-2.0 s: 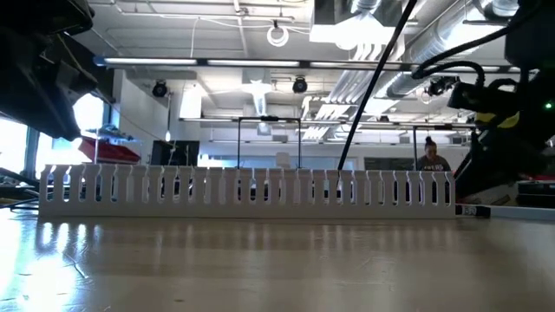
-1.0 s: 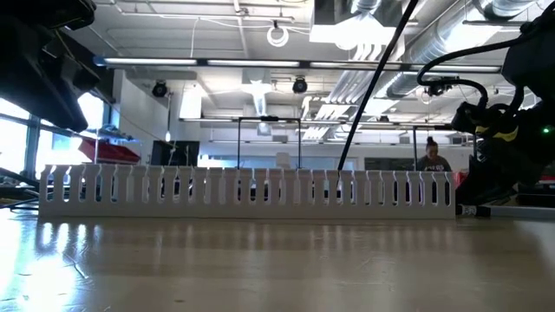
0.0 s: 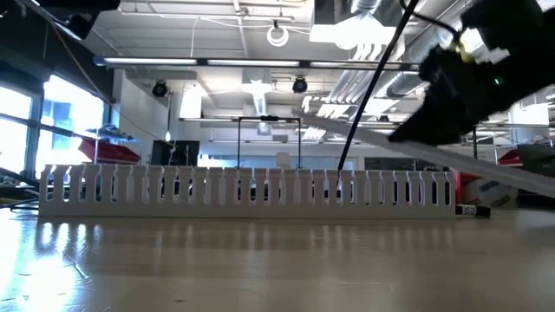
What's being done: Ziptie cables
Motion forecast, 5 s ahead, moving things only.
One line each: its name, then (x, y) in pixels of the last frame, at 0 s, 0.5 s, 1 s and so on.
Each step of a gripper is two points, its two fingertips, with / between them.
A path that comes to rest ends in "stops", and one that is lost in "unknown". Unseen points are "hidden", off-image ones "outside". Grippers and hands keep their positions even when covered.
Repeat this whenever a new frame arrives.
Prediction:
long white duct cover: (434, 156) (367, 173) (300, 189) (260, 199) (260, 199) (263, 191) (265, 191) (266, 191) (274, 183) (282, 175) (291, 173)
marker with black cap: (467, 211) (467, 211) (467, 211) (467, 211) (467, 211) (473, 211) (478, 212) stops
robot's left gripper: outside outside outside (103, 63)/(103, 63) (175, 118)/(175, 118) (201, 151)/(201, 151) (201, 203)/(199, 205) (197, 209)/(197, 210) (202, 189)/(202, 189) (213, 154)/(213, 154) (212, 139)/(212, 139)
robot's right gripper: (388, 141)/(390, 148) (303, 91)/(304, 95) (248, 84)/(249, 85) (303, 180)/(303, 180) (313, 214)/(312, 214) (305, 187)/(305, 187) (302, 179)/(302, 179) (292, 169)/(292, 169) (290, 177)/(290, 177) (290, 172)/(290, 173) (309, 183)/(308, 184)

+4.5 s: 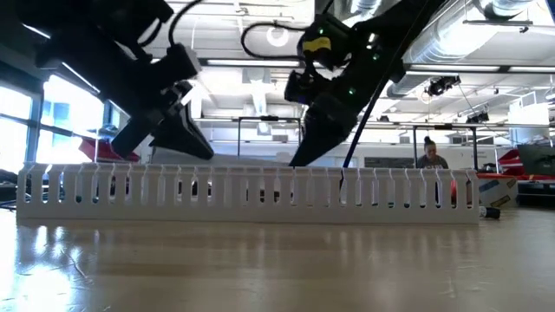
white slotted cable duct: (248, 193) (248, 193) (248, 193) (249, 193) (255, 194) (260, 195) stops
long white duct cover: (282, 175) (291, 173) (300, 171) (301, 183) (292, 200) (290, 206) stops
marker with black cap: (480, 212) (480, 212) (480, 212) (483, 212) (496, 214) (508, 215) stops
robot's left gripper: (213, 154)/(213, 154) (212, 139)/(212, 139) (218, 110)/(220, 111) (222, 143)/(223, 142) (218, 166)/(220, 166) (217, 169)/(219, 169) (213, 165)/(213, 166) (220, 156)/(223, 157) (223, 160)/(226, 160) (222, 160)/(225, 160) (228, 139)/(229, 139)
robot's right gripper: (290, 172)/(290, 173) (309, 183)/(308, 184) (315, 174)/(315, 174) (318, 189)/(318, 189) (324, 209)/(321, 200) (343, 206)/(326, 190) (298, 193)/(289, 191) (280, 177)/(273, 177) (276, 208)/(266, 201) (279, 240)/(271, 234) (265, 235)/(263, 230)

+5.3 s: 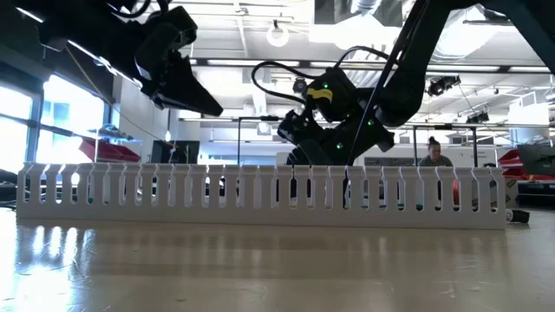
long white duct cover: (290, 206) (290, 192) (286, 143) (276, 111) (258, 115) (251, 123) (254, 121) (257, 119) (260, 120) (262, 121) (264, 122)
robot's left gripper: (222, 112)/(222, 111) (215, 112)/(215, 112) (182, 82)/(182, 82) (149, 70)/(149, 70) (93, 46)/(93, 46) (67, 113)/(67, 113) (69, 116)/(69, 116) (79, 138)/(79, 138) (82, 139)/(82, 139) (82, 141)/(82, 141) (78, 147)/(78, 147)
robot's right gripper: (259, 204)/(261, 205) (256, 190)/(258, 193) (249, 151)/(253, 156) (211, 85)/(220, 101) (173, 122)/(188, 131) (175, 131)/(192, 141) (179, 136)/(196, 145) stops

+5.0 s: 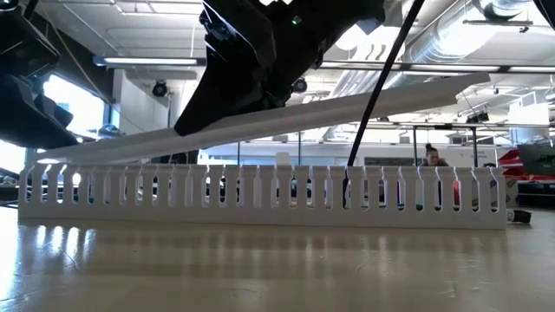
white slotted cable duct: (263, 195) (261, 195) (256, 195) (260, 195) (264, 196) (264, 196) (260, 196) (259, 196) (259, 196) (246, 195) (239, 194)
long white duct cover: (264, 122) (259, 121) (261, 122) (262, 112) (264, 103) (258, 97) (263, 121) (252, 110) (260, 124) (241, 148) (238, 169)
black zip tie: (378, 87) (380, 87) (388, 87) (391, 87) (393, 87) (393, 87) (396, 87) (397, 87) (397, 87) (388, 87) (389, 87)
marker with black cap: (512, 216) (511, 216) (509, 216) (520, 217) (529, 218) (529, 218) (528, 218) (528, 218) (528, 218) (510, 215) (502, 214)
robot's left gripper: (78, 147)/(78, 147) (80, 139)/(79, 139) (71, 155)/(71, 155) (65, 137)/(65, 137) (67, 131)/(67, 131) (70, 136)/(70, 136) (70, 137)/(70, 137) (69, 120)/(69, 120) (67, 120)/(67, 120) (63, 160)/(63, 160) (66, 136)/(66, 136)
robot's right gripper: (180, 133)/(199, 144) (177, 130)/(195, 142) (179, 133)/(197, 145) (174, 128)/(194, 140) (175, 114)/(196, 129) (168, 106)/(190, 122) (173, 137)/(195, 147) (168, 114)/(189, 128) (177, 130)/(196, 141) (175, 134)/(193, 144) (179, 133)/(181, 134)

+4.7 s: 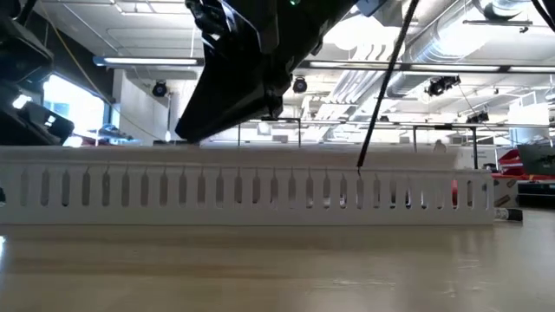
white slotted cable duct: (239, 194) (239, 194) (239, 194) (240, 194) (240, 194) (244, 195) (253, 196) (284, 195) (272, 192) (275, 192) (278, 192)
long white duct cover: (232, 159) (240, 173) (240, 173) (242, 173) (247, 173) (262, 161) (281, 140) (321, 125) (305, 122) (308, 123) (310, 123)
black zip tie: (384, 87) (391, 87) (393, 87) (394, 87) (395, 87) (398, 87) (405, 87) (408, 88) (408, 101) stops
marker with black cap: (502, 214) (502, 214) (502, 214) (502, 214) (502, 214) (509, 215) (523, 216) (533, 215) (475, 207) (479, 207) (485, 208)
robot's left gripper: (63, 162)/(63, 162) (25, 104)/(25, 104) outside (30, 201)/(10, 211) (40, 192)/(31, 196) (62, 152)/(62, 152) (87, 89)/(87, 89) (140, 44)/(140, 44) (160, 49)/(160, 49) stops
robot's right gripper: (180, 135)/(186, 139) (185, 138)/(188, 139) (187, 146)/(195, 149) (185, 145)/(194, 148) (179, 140)/(189, 144) (182, 123)/(190, 131) (179, 41)/(188, 62) (297, 10)/(300, 39) (275, 45)/(275, 71) (288, 127)/(280, 144) (289, 127)/(280, 143)

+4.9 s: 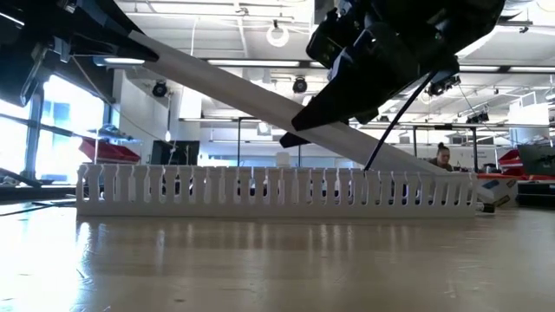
white slotted cable duct: (276, 192) (283, 192) (286, 183) (279, 183) (261, 188) (244, 175) (217, 177) (212, 184) (222, 191) (237, 193) (279, 194)
long white duct cover: (309, 123) (315, 122) (311, 115) (305, 114) (295, 108) (284, 77) (290, 73) (307, 74) (326, 74) (358, 77) (356, 143)
black zip tie: (409, 102) (410, 101) (386, 91) (379, 86) (377, 87) (347, 70) (349, 66) (361, 73) (372, 83) (378, 87) (375, 188)
marker with black cap: (481, 207) (495, 209) (477, 189) (459, 189) (443, 198) (418, 169) (418, 168) (439, 183) (470, 205) (474, 212) (482, 212)
robot's left gripper: (159, 49)/(159, 49) (158, 52)/(158, 52) (154, 49)/(150, 56) outside (106, 14)/(88, 11) (101, 46)/(83, 46) (115, 106)/(104, 110) (162, 154)/(148, 152) (143, 203)/(141, 204) (180, 174)/(174, 174) (230, 154)/(230, 157)
robot's right gripper: (291, 129)/(281, 145) (286, 122)/(279, 138) (282, 128)/(277, 137) (281, 115)/(280, 120) (274, 116)/(272, 121) (263, 79)/(262, 84) (272, 75)/(268, 83) (262, 63)/(259, 74) (279, 61)/(275, 71) (326, 79)/(319, 91) (399, 88)/(375, 116)

